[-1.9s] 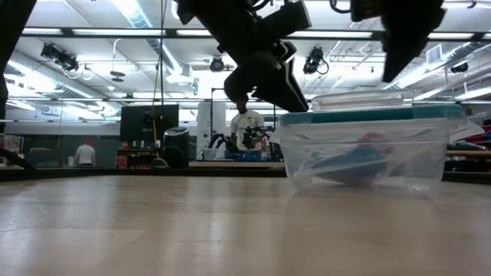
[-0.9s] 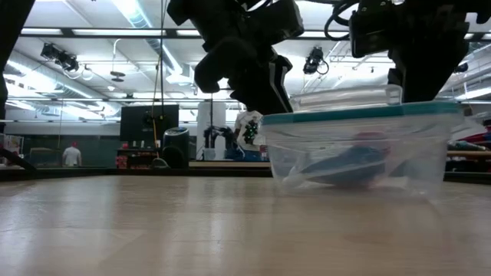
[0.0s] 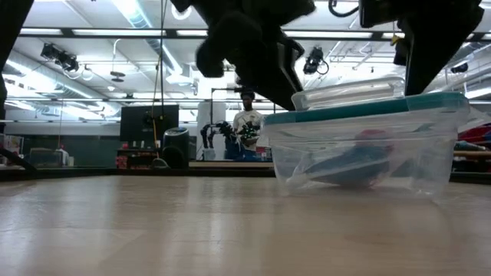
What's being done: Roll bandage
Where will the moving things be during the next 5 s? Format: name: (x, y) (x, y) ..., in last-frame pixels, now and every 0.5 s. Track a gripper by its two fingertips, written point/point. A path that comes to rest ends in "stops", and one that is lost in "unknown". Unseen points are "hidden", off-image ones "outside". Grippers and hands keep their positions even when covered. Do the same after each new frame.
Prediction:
robot's left gripper: (305, 113)/(301, 115) (317, 132)/(314, 136) (315, 135)/(311, 138) (314, 136)/(310, 140) (314, 134)/(310, 138) (313, 134)/(310, 138) (312, 135)/(308, 138) (308, 91)/(306, 93) (280, 125)/(279, 125) (297, 143)/(298, 142) (287, 153)/(288, 152)
robot's right gripper: (412, 96)/(411, 98) (418, 132)/(416, 133) (389, 98)/(389, 98) (385, 144)/(385, 144) (388, 150)/(388, 150) (381, 116)/(381, 116) (406, 150)/(406, 150) (407, 146)/(407, 146) (408, 146)/(408, 146) (404, 146)/(404, 146) (398, 148)/(398, 148)

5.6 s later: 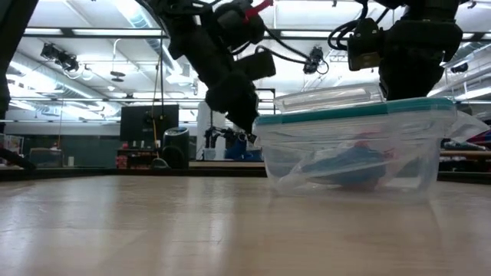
clear plastic container with teal lid: (354, 146) (354, 146) (384, 146) (403, 146) (418, 146) (417, 147) (415, 147) (421, 147) (432, 146) (436, 146) (438, 146)
robot's left gripper: (267, 144)/(267, 144) (272, 144)/(272, 144) (296, 151)/(296, 151) (264, 155)/(264, 155) (288, 150)/(288, 150) (221, 160)/(221, 160) (217, 140)/(217, 140) (282, 154)/(282, 154) (301, 165)/(301, 165) (296, 168)/(296, 168) (287, 151)/(287, 151)
robot's right gripper: (391, 147)/(391, 147) (391, 147)/(391, 147) (397, 149)/(397, 149) (389, 147)/(389, 147) (392, 148)/(392, 148) (388, 147)/(388, 147) (388, 147)/(388, 147) (386, 147)/(386, 147) (389, 148)/(389, 148) (391, 125)/(391, 125) (407, 117)/(407, 117)

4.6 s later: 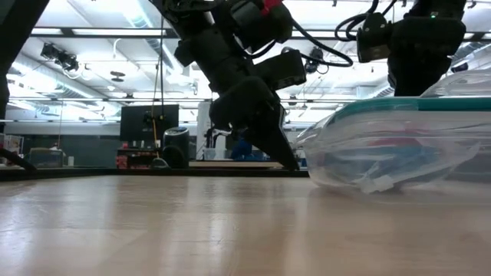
clear plastic container with teal lid: (437, 146) (438, 146) (438, 147) (439, 147) (437, 146) (437, 146) (422, 143) (399, 146) (393, 147) (392, 148) (387, 148)
robot's left gripper: (294, 169)/(294, 169) (284, 149)/(284, 149) (289, 140)/(289, 140) (301, 143)/(301, 143) (307, 152)/(307, 152) (316, 163)/(316, 163) (307, 164)/(307, 164) (287, 133)/(287, 133) (278, 137)/(278, 137) (316, 103)/(316, 103) (309, 142)/(309, 142)
robot's right gripper: (394, 125)/(394, 125) (424, 117)/(424, 117) (471, 123)/(471, 123) (472, 153)/(472, 153) (466, 161)/(466, 161) (449, 159)/(449, 159) (446, 157)/(446, 157) (447, 138)/(447, 138) (470, 138)/(470, 138) (482, 130)/(482, 130) (469, 126)/(469, 126)

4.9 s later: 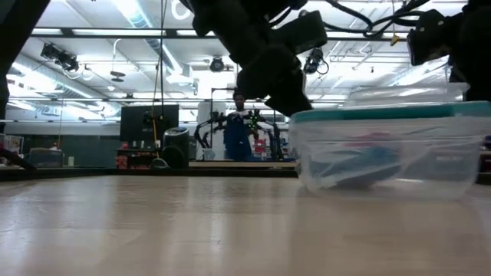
clear plastic container with teal lid: (391, 148) (371, 150) (340, 150) (307, 151) (279, 151) (273, 150) (268, 150) (266, 150) (261, 150) (248, 150) (240, 149)
robot's left gripper: (318, 137)/(318, 137) (305, 145)/(305, 145) (296, 152)/(296, 152) (281, 158)/(281, 158) (283, 157)/(283, 157) (274, 121)/(274, 121) (246, 115)/(246, 115) (193, 143)/(193, 143) (205, 150)/(205, 150) (206, 157)/(206, 157) (197, 160)/(197, 160)
robot's right gripper: (473, 128)/(472, 128) (436, 126)/(436, 126) (398, 138)/(398, 138) (360, 143)/(360, 143) (345, 141)/(345, 141) (348, 148)/(349, 148) (357, 155)/(357, 155) (362, 144)/(362, 144) (335, 132)/(335, 132) (323, 139)/(323, 139) (312, 145)/(312, 145)

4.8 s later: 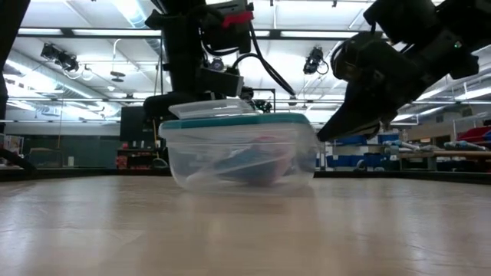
clear plastic container with teal lid: (239, 150) (243, 149) (258, 147) (281, 146) (285, 148) (290, 149) (291, 149) (289, 148) (292, 148) (298, 148) (315, 149)
robot's left gripper: (203, 158)/(203, 158) (207, 159)/(207, 159) (218, 157)/(218, 157) (229, 157)/(229, 157) (229, 169)/(229, 169) (230, 171)/(230, 171) (230, 171)/(230, 171) (232, 152)/(232, 152) (227, 152)/(227, 152) (234, 124)/(234, 124) (294, 137)/(294, 137)
robot's right gripper: (316, 143)/(316, 143) (321, 147)/(321, 147) (339, 141)/(339, 141) (371, 142)/(371, 142) (357, 154)/(357, 154) (350, 159)/(350, 159) (350, 160)/(350, 160) (360, 145)/(360, 145) (398, 152)/(398, 152) (402, 138)/(402, 138) (374, 120)/(374, 120)

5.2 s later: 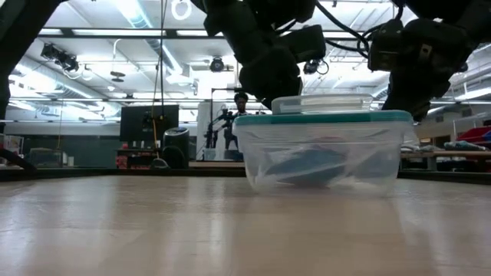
clear plastic container with teal lid: (322, 150) (322, 150) (317, 149) (306, 148) (304, 148) (301, 149) (298, 150) (288, 149) stops
robot's right gripper: (377, 128)/(377, 128) (419, 153)/(419, 153) (385, 145)/(385, 145) (344, 152)/(344, 152) (351, 157)/(351, 157) (345, 153)/(345, 153) (387, 156)/(387, 156) (328, 142)/(328, 142) (351, 141)/(351, 141) (356, 165)/(356, 165) (348, 163)/(348, 163)

